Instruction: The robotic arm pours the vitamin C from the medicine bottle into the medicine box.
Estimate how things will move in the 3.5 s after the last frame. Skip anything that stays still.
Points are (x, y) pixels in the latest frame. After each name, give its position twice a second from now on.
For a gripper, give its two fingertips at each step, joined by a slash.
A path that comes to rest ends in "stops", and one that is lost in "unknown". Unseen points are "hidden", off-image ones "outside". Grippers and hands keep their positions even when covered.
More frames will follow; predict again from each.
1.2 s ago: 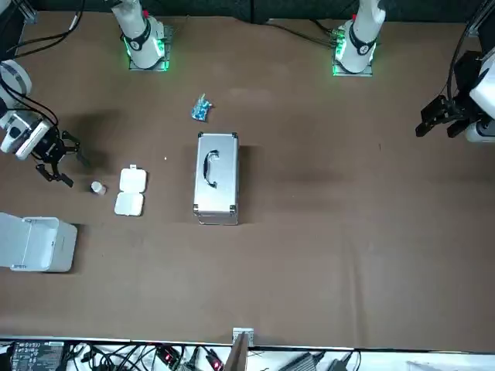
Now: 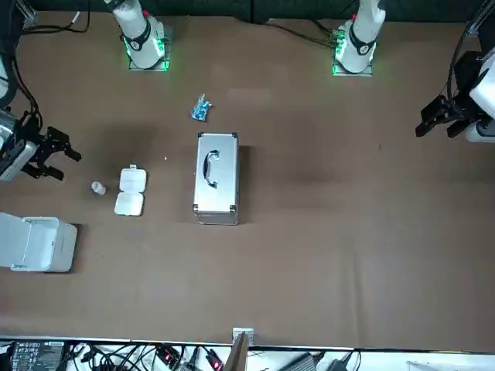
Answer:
left gripper: (63, 179)/(80, 159) (64, 166)/(85, 152) (60, 152)/(83, 144) (50, 139)/(76, 137) (41, 130)/(70, 130) (41, 133)/(71, 134) (39, 137)/(68, 139) (32, 134)/(63, 136)

